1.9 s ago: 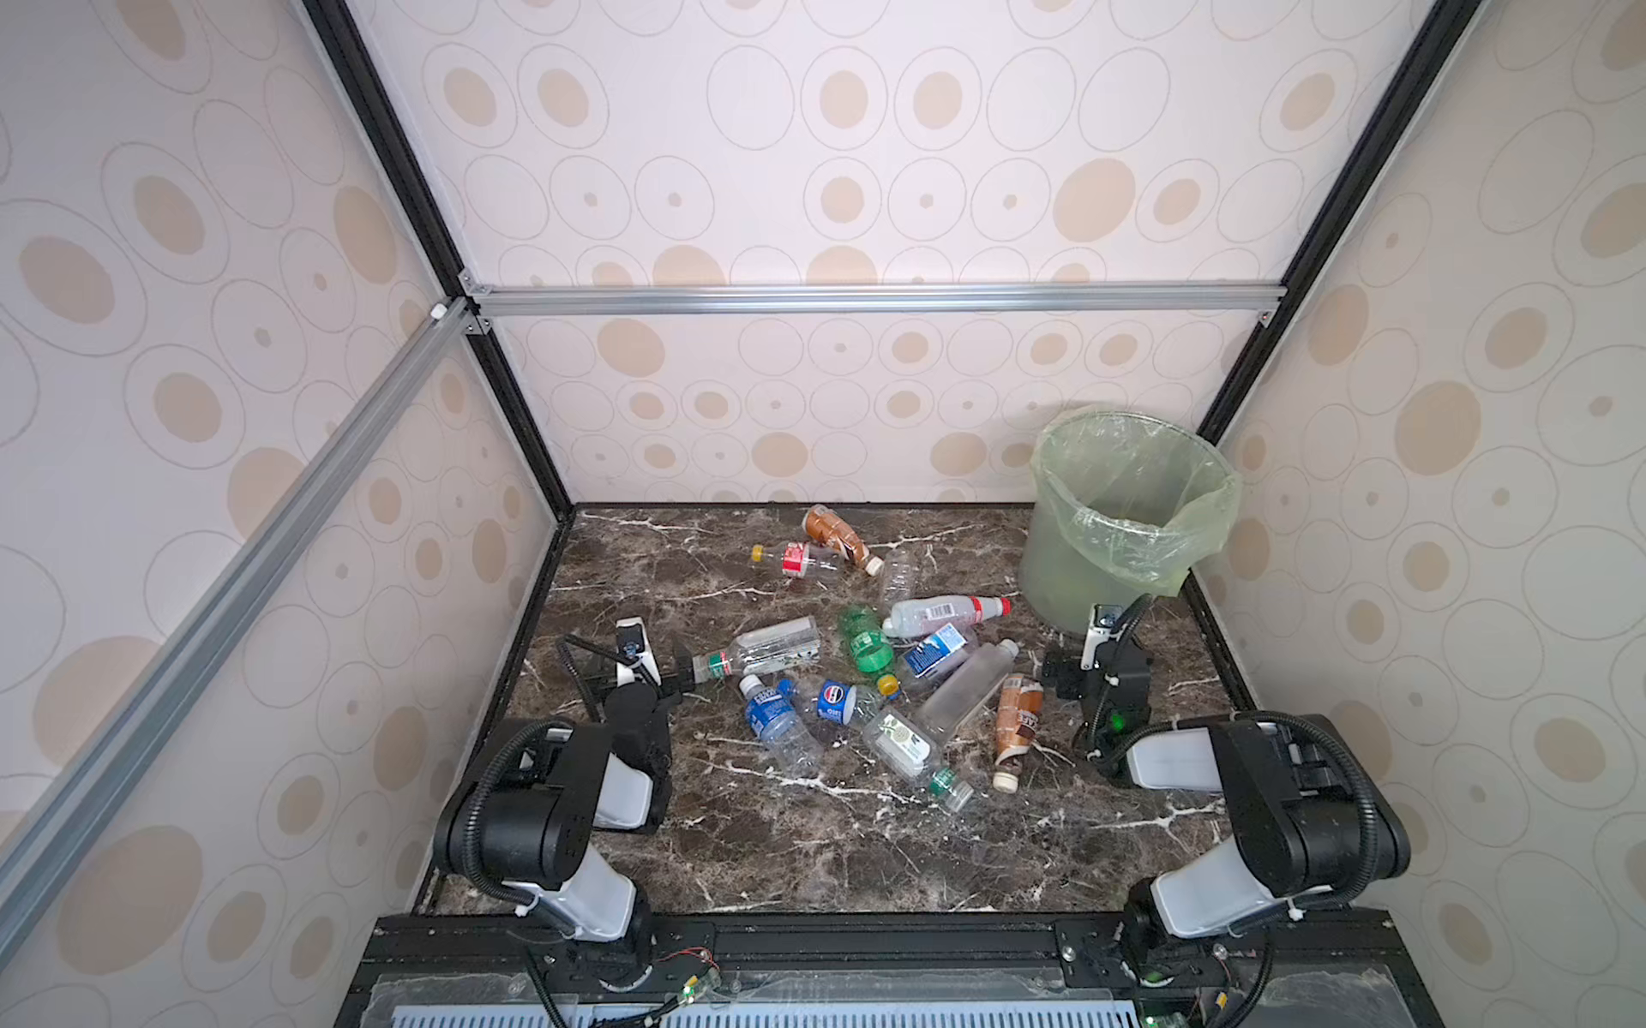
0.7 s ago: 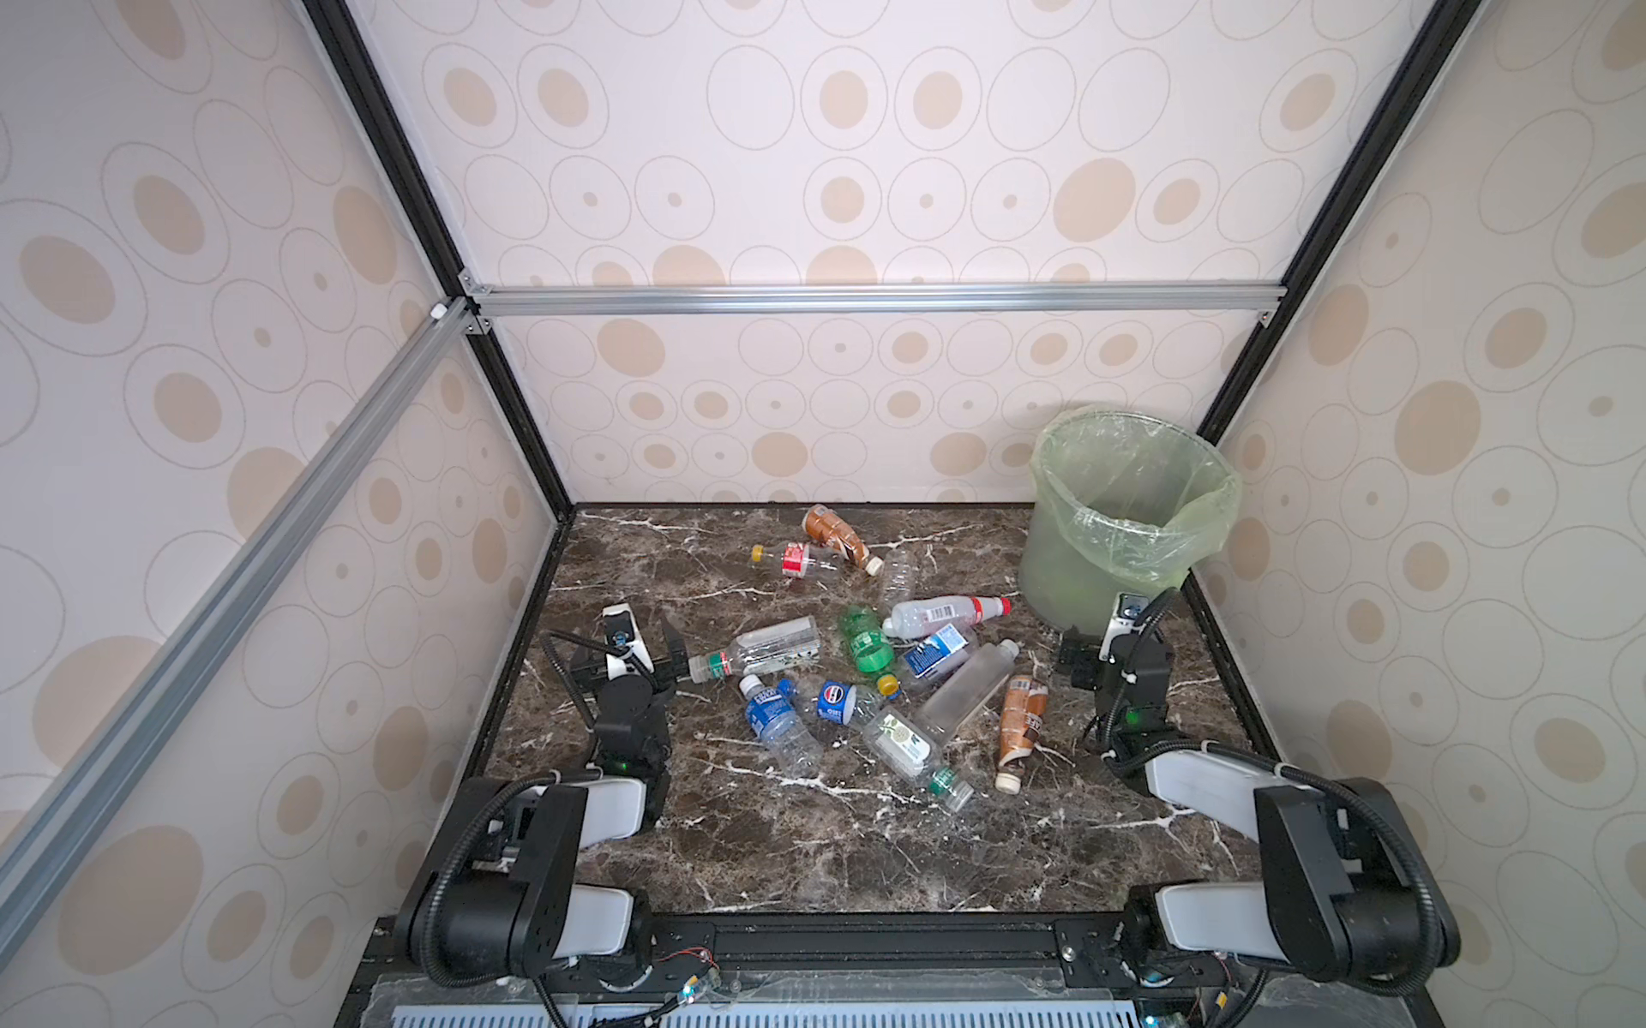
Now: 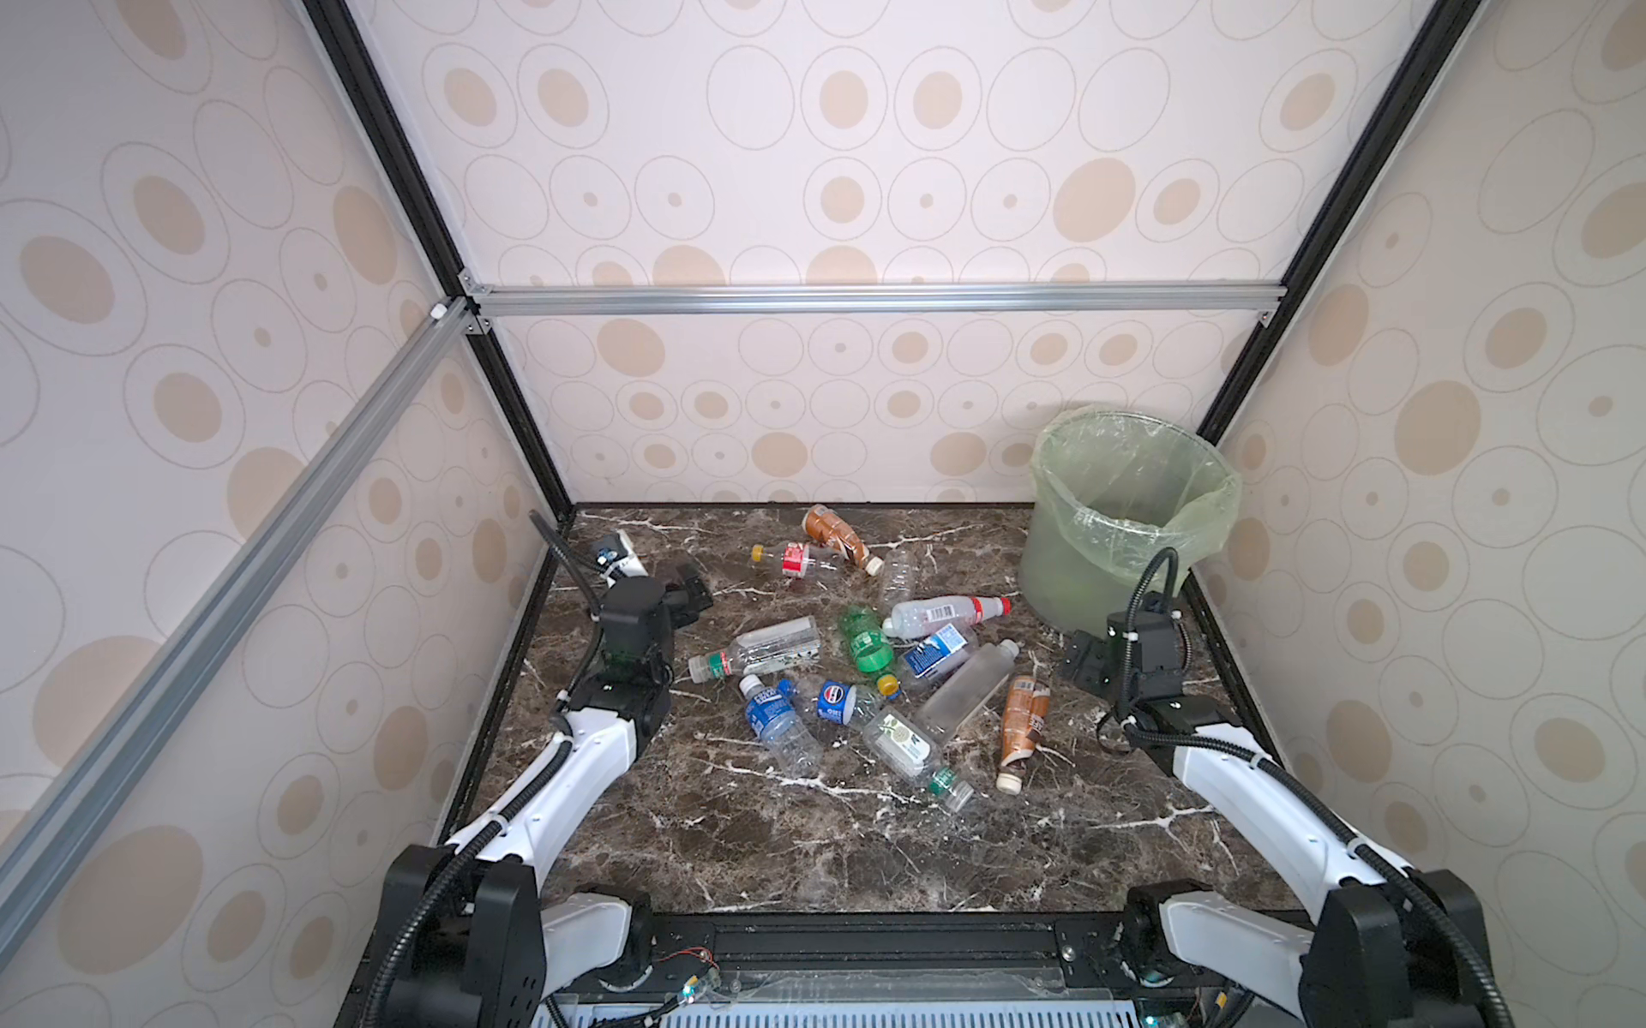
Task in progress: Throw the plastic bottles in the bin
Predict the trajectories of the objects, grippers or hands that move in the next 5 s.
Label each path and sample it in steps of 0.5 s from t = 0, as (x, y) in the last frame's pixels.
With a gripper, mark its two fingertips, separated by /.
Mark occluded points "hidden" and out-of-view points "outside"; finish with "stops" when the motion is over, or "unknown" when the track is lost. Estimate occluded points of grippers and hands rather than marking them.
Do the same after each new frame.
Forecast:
brown coffee bottle: (1016, 730) (1016, 730) (1016, 730) (1025, 684) (1041, 608) (1057, 532) (1084, 511) (1115, 505) hidden hidden hidden
robot's left gripper: (622, 585)/(685, 558) (707, 609)/(767, 592) (811, 612)/(870, 612) (835, 624)/(894, 629) (837, 627)/(898, 633) (863, 557)/(927, 567) (898, 524)/(965, 540) (899, 526)/(966, 544) (893, 528)/(960, 544) (842, 552)/(912, 563) (727, 580)/(794, 583)
robot's right gripper: (1077, 645)/(1144, 672) (1020, 678)/(1087, 694) (1005, 733)/(1066, 750) (996, 721)/(1043, 733) (1009, 714)/(1044, 722) (1030, 548)/(1068, 553) (1081, 391)/(1130, 390) (1110, 385)/(1181, 391) (1113, 405)/(1202, 411) (1011, 439)/(1093, 432) (901, 572)/(965, 551)

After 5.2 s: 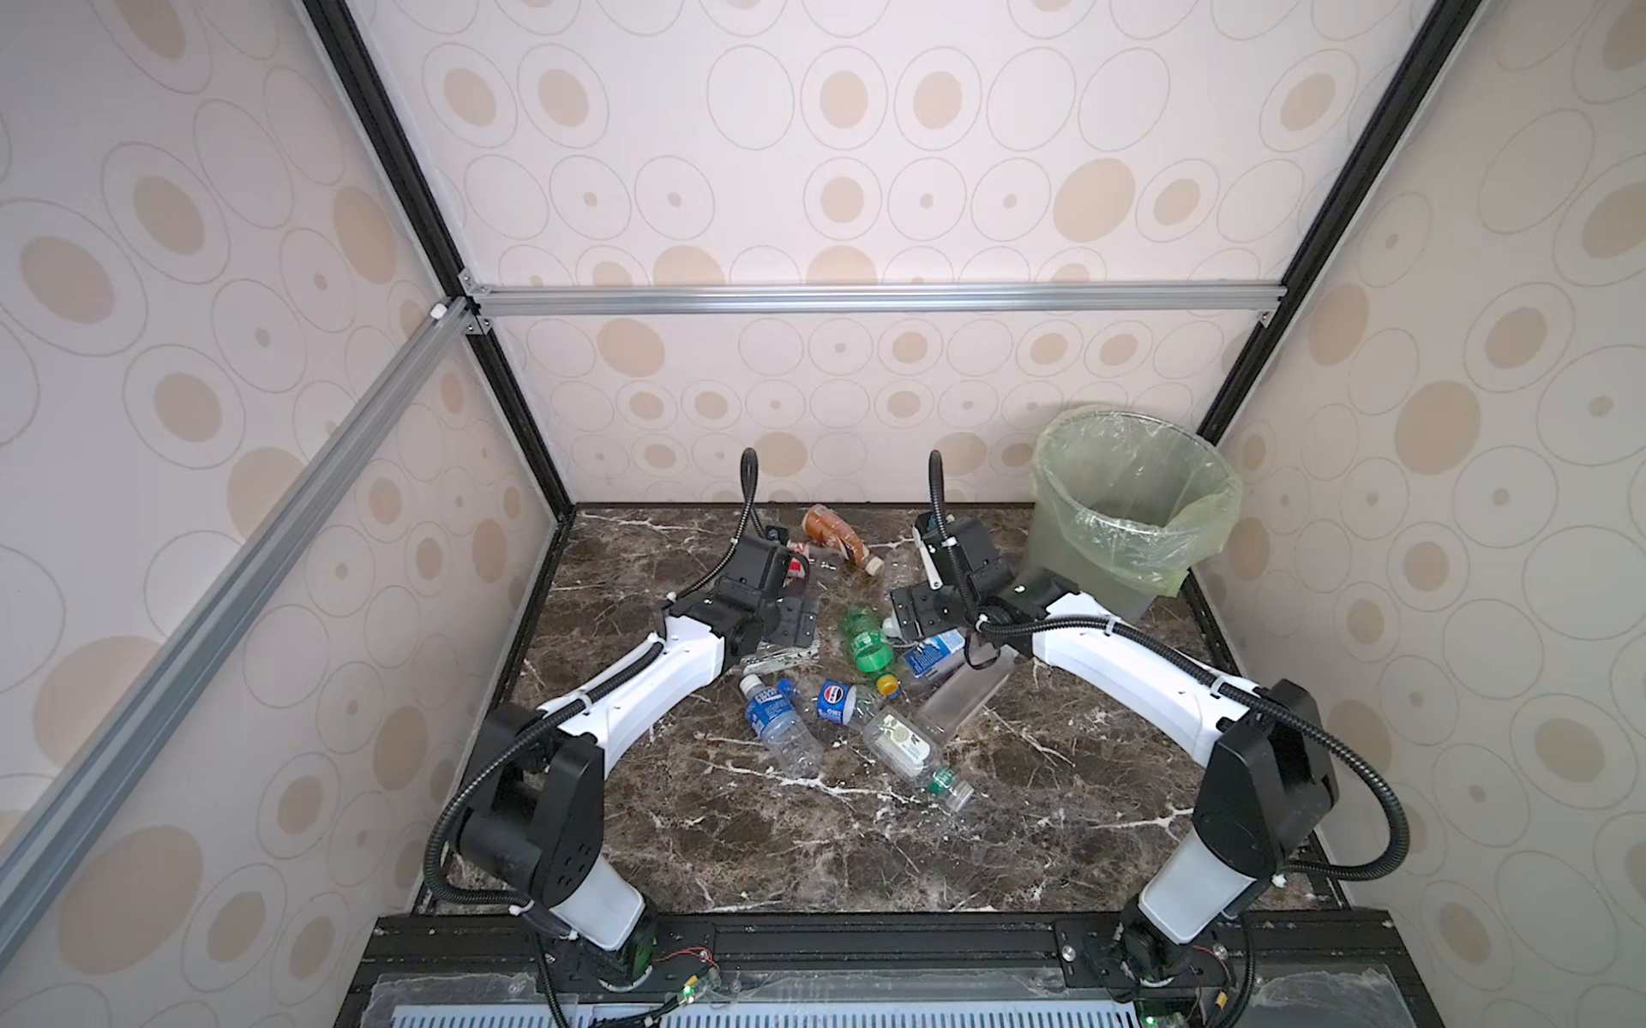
clear bottle with green neck band: (761, 650) (763, 651) (765, 652) (763, 648) (761, 644) (768, 630) (791, 605) (835, 576) (860, 565) (882, 559) (903, 553)
robot's left gripper: (741, 600)/(804, 613) (746, 639)/(798, 669) (740, 625)/(789, 657) (744, 628)/(778, 649) (745, 624)/(773, 640) (748, 609)/(775, 623) (767, 567)/(795, 577) (822, 543)/(849, 554) (841, 542)/(869, 553) (832, 543)/(872, 559) (815, 542)/(878, 568)
robot's right gripper: (899, 606)/(960, 585) (891, 611)/(952, 594) (891, 610)/(952, 593) (891, 611)/(952, 595) (891, 611)/(952, 595) (888, 611)/(949, 599) (887, 574)/(944, 580) (857, 505)/(904, 525) (850, 503)/(886, 523) (851, 505)/(877, 520) (899, 496)/(928, 507)

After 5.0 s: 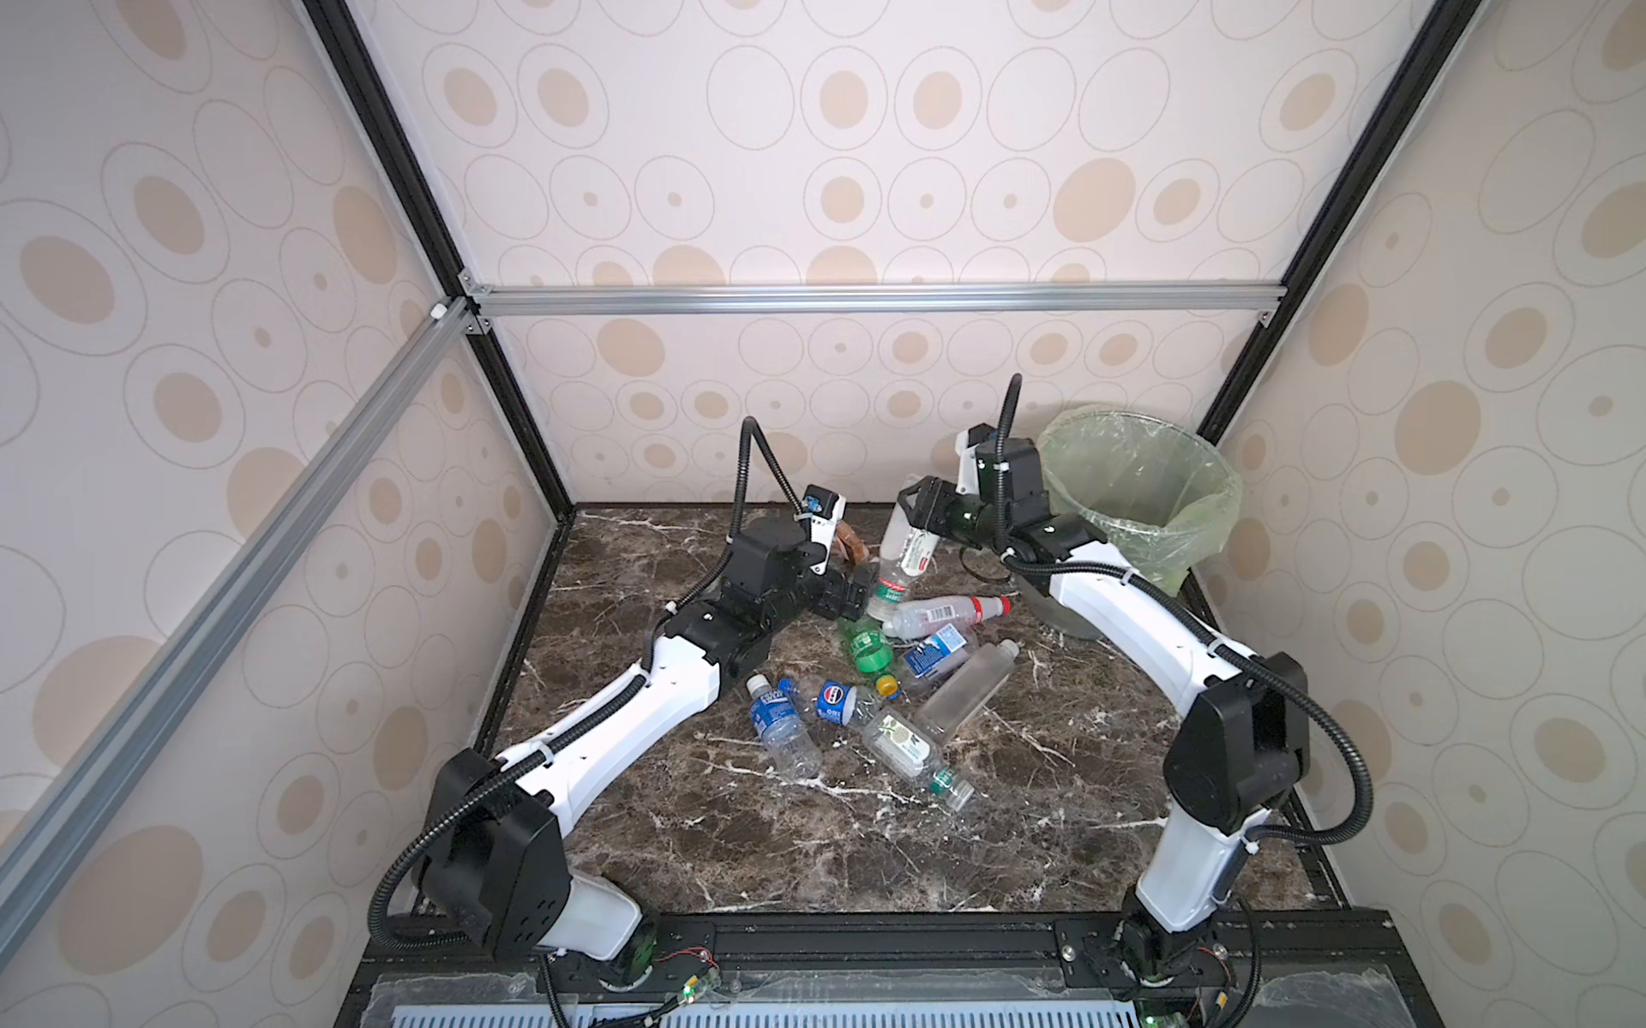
clear bottle with green neck band: (903, 553) (1025, 459) (1148, 366) hidden hidden hidden hidden hidden hidden hidden hidden
robot's left gripper: (815, 542)/(878, 568) (921, 497)/(983, 537) (970, 496)/(1031, 543) (964, 501)/(1025, 548) (960, 501)/(1021, 547) (890, 516)/(958, 547) (740, 605)/(808, 594) (729, 721)/(788, 697) (752, 735)/(801, 713) stops
robot's right gripper: (899, 496)/(928, 507) (1011, 397)/(1055, 398) (1133, 320)/(1194, 318) (1116, 420)/(1195, 423) (1136, 395)/(1226, 404) (1057, 420)/(1140, 424) (930, 543)/(1002, 525) (892, 624)/(957, 603) stops

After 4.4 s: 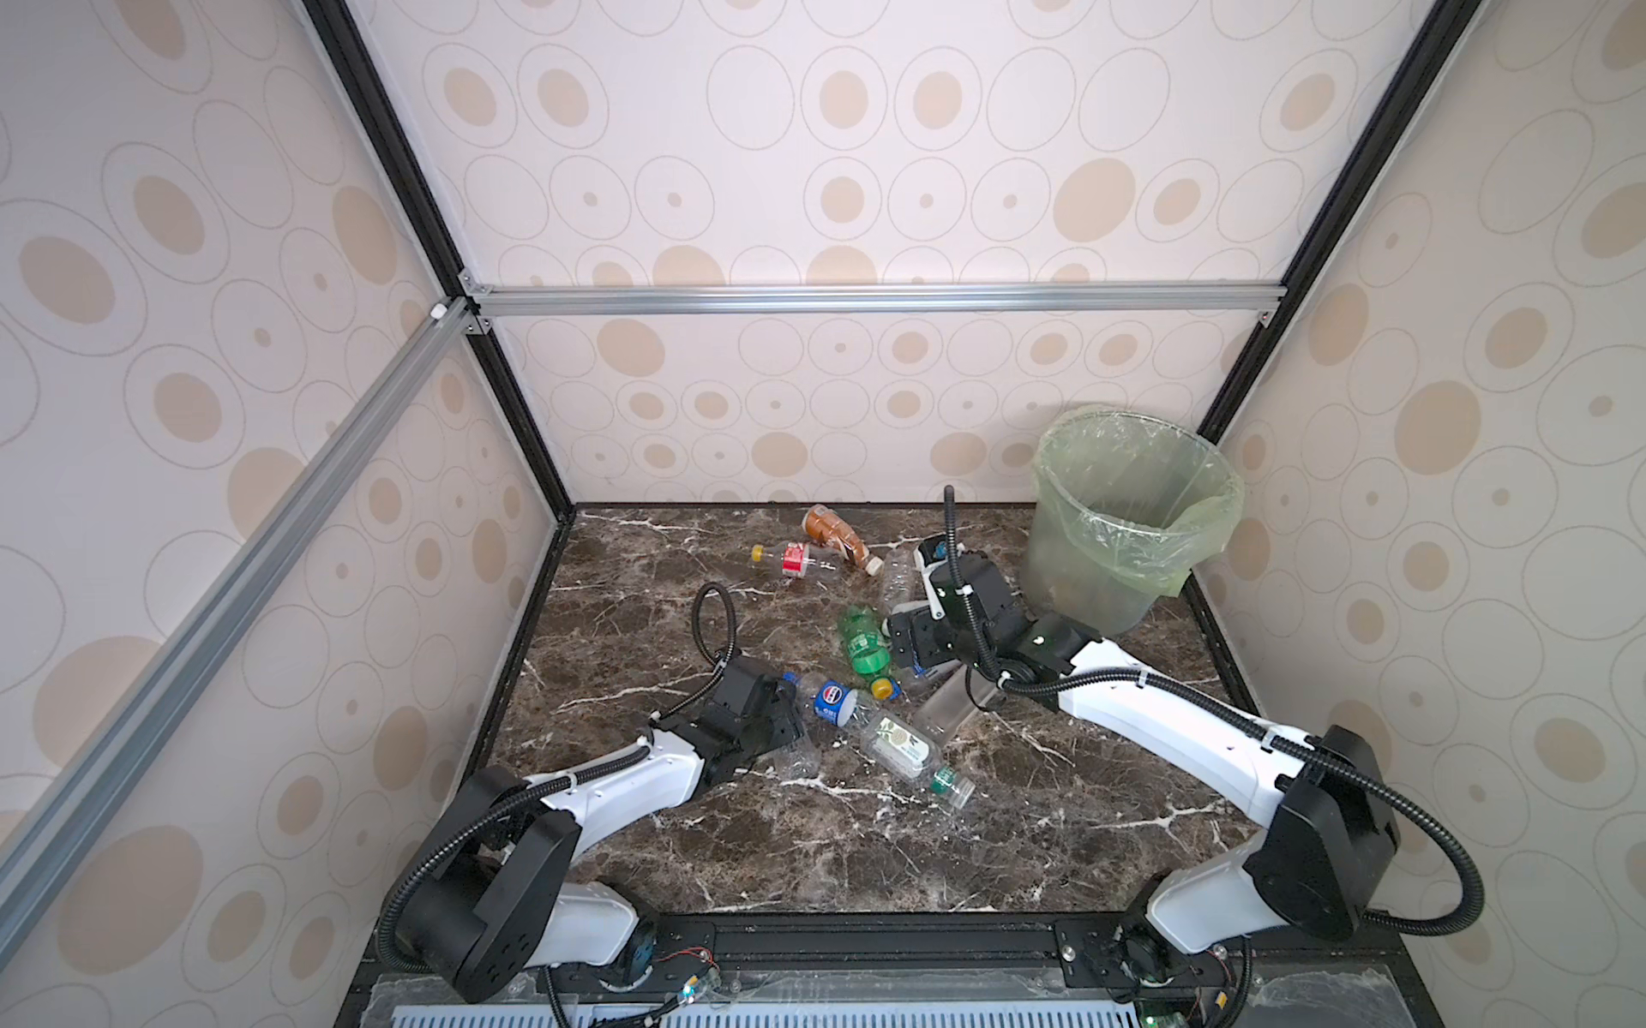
blue-label bottle with white cap: (784, 730) (781, 720) (777, 710) (780, 688) (809, 622) (835, 591) (854, 592) (865, 594) (889, 582) (948, 524) (993, 463)
robot's left gripper: (760, 727)/(795, 711) (761, 727)/(799, 710) (763, 736)/(797, 721) (764, 693)/(799, 686) (795, 605)/(829, 609) (829, 586)/(862, 595) (849, 591)/(882, 602) (849, 590)/(889, 602) (841, 589)/(898, 605) (857, 562)/(916, 580) (909, 517)/(968, 538)
robot's right gripper: (890, 626)/(954, 606) (890, 625)/(955, 607) (892, 630)/(956, 612) (884, 622)/(947, 609) (871, 539)/(927, 541) (850, 526)/(895, 533) (847, 532)/(873, 538) (855, 530)/(870, 533) (870, 529)/(887, 530) (935, 472)/(957, 467) (996, 370)/(1024, 358)

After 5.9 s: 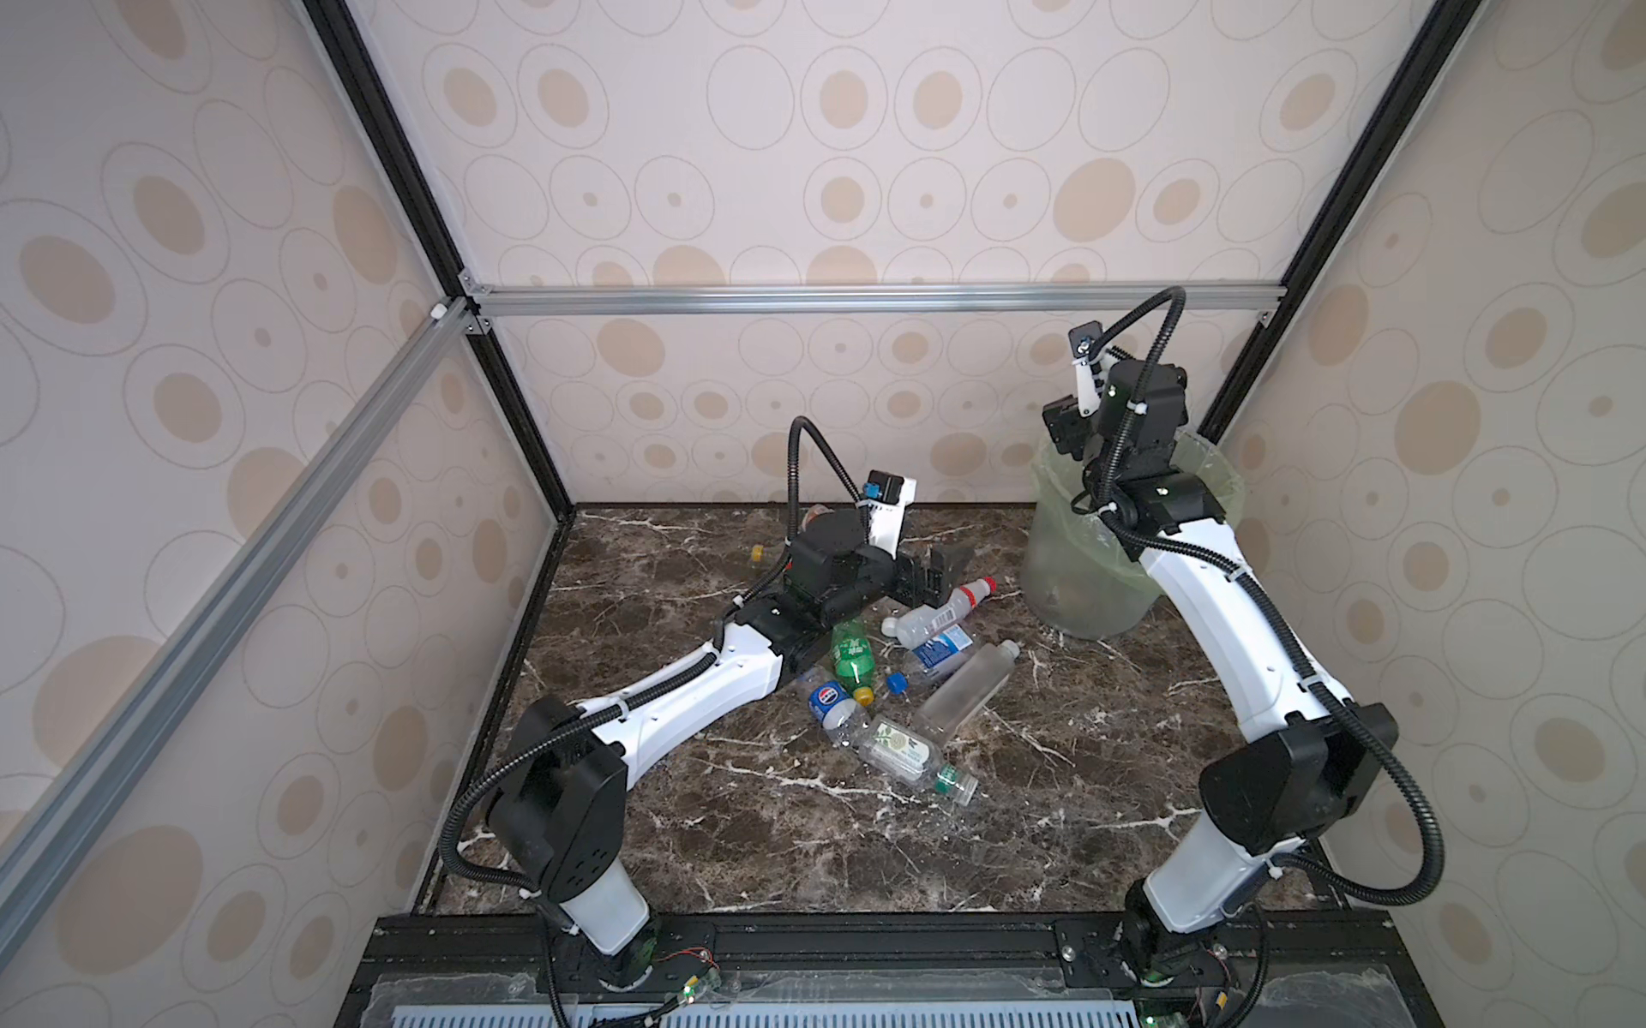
Pepsi bottle with blue cap: (831, 704) (831, 704) (831, 704) (831, 704) (831, 704) (831, 704) (831, 704) (826, 707) (821, 700) (845, 570) (996, 441)
robot's left gripper: (914, 528)/(972, 552) (910, 531)/(968, 555) (855, 550)/(920, 561) (752, 660)/(815, 651) (732, 704)/(783, 675) (730, 721)/(769, 685) (733, 718)/(765, 682) (730, 713)/(763, 679) (723, 705)/(756, 669) (729, 646)/(765, 619) (850, 553)/(893, 545)
robot's right gripper: (1073, 397)/(1155, 370) (1096, 372)/(1190, 350) (994, 428)/(1077, 404) (912, 605)/(975, 575) (849, 687)/(903, 651) (819, 719)/(859, 687) (812, 716)/(844, 688) (812, 722)/(842, 696) (810, 714)/(834, 693) (827, 593)/(854, 573) (990, 454)/(1029, 439)

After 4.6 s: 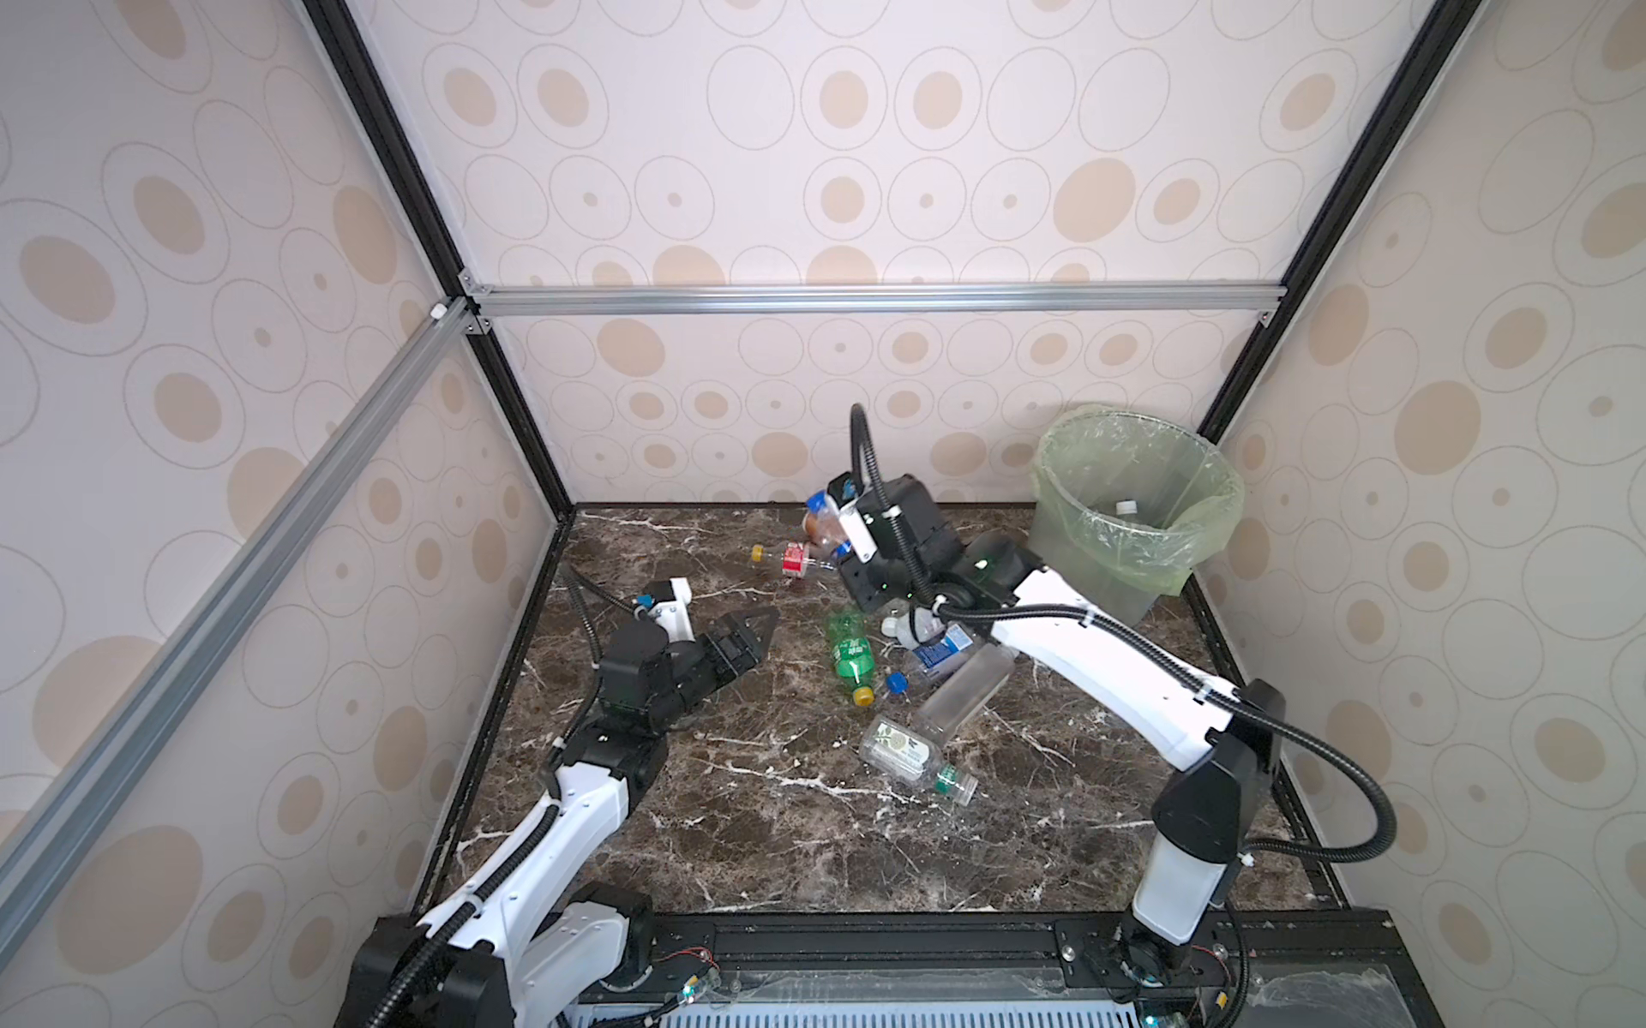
Pepsi bottle with blue cap: (849, 550) (1019, 424) (1195, 364) hidden hidden hidden hidden hidden hidden hidden hidden
green bottle with yellow cap: (851, 655) (851, 655) (851, 655) (851, 655) (851, 655) (851, 655) (852, 655) (857, 654) (859, 645) (859, 616) (859, 573)
robot's left gripper: (740, 639)/(776, 614) (865, 545)/(909, 538) (890, 530)/(935, 527) (884, 547)/(931, 544) (877, 562)/(925, 557) (839, 629)/(896, 623) (826, 654)/(879, 651) (832, 660)/(874, 657) (839, 657)/(873, 655) (838, 647)/(872, 648) (847, 587)/(881, 592)
robot's right gripper: (843, 567)/(871, 549) (1009, 442)/(1050, 427) (1169, 377)/(1222, 372) (1129, 432)/(1220, 428) (1108, 425)/(1201, 422) (999, 528)/(1075, 516) (989, 576)/(1061, 569) (955, 607)/(1018, 599) (942, 629)/(1002, 624) (941, 617)/(1001, 617) (920, 535)/(974, 545)

